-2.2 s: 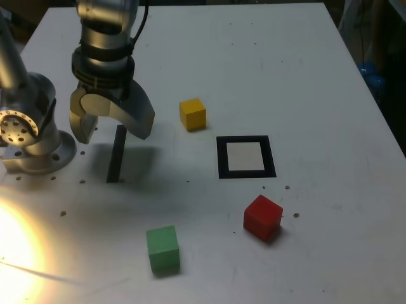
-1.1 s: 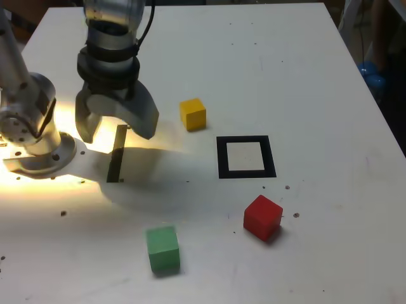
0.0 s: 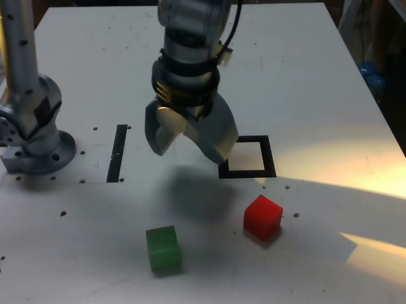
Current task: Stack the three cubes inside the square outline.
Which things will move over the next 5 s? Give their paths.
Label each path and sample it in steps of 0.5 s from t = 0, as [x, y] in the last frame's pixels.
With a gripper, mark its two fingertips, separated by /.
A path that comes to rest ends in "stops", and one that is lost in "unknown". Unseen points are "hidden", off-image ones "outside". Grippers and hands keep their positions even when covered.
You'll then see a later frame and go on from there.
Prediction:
red cube: [263, 218] [263, 218] [263, 218] [263, 218] [263, 218] [259, 216] [249, 202] [239, 169] [232, 135] [235, 141] [239, 146]
gripper: [223, 170]/[169, 145] [256, 192]/[201, 160] [274, 217]/[221, 181] [284, 242]/[233, 204] [283, 245]/[239, 213] [266, 235]/[242, 217] [257, 230]/[238, 215] [244, 176]/[224, 165] [244, 146]/[222, 140] [245, 155]/[225, 151] [250, 159]/[229, 155]

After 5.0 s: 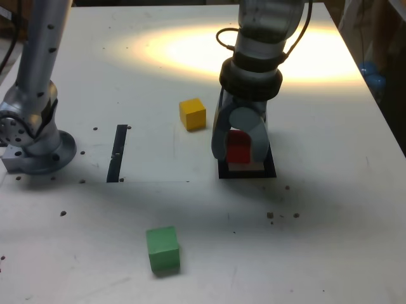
yellow cube: [193, 115] [193, 115] [193, 115] [193, 115] [193, 115] [193, 115] [192, 115] [190, 115] [198, 110] [214, 102] [230, 111]
gripper: [250, 159]/[229, 155] [283, 161]/[233, 152] [279, 150]/[223, 142] [236, 112]/[183, 108] [211, 107]/[161, 105] [209, 118]/[163, 115] [201, 128]/[168, 125] [193, 126]/[176, 124] [194, 124]/[178, 122] [222, 113]/[204, 111] [245, 117]/[225, 114]

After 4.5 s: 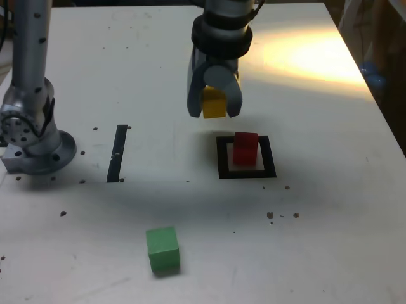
yellow cube: [214, 102] [230, 111] [244, 121] [245, 129] [244, 132] stops
gripper: [222, 113]/[204, 111] [245, 117]/[225, 114] [255, 134]/[235, 130] [263, 145]/[235, 139] [287, 150]/[230, 137] [260, 129]/[200, 117] [228, 183]/[171, 151] [205, 231]/[159, 181] [193, 266]/[153, 213] [186, 280]/[151, 231] [178, 268]/[157, 241]

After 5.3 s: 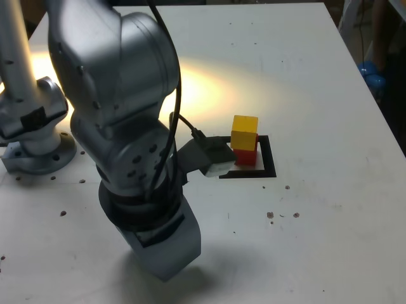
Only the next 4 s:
green cube: hidden hidden hidden [218, 117] [226, 103] [238, 107] [243, 112] stops
gripper: [173, 260]/[158, 240] [172, 258]/[158, 239] [186, 224]/[169, 207] [222, 145]/[200, 135] [242, 111]/[219, 105] [256, 113]/[233, 108] [259, 119]/[237, 114] [288, 130]/[228, 116] [283, 110]/[221, 98]

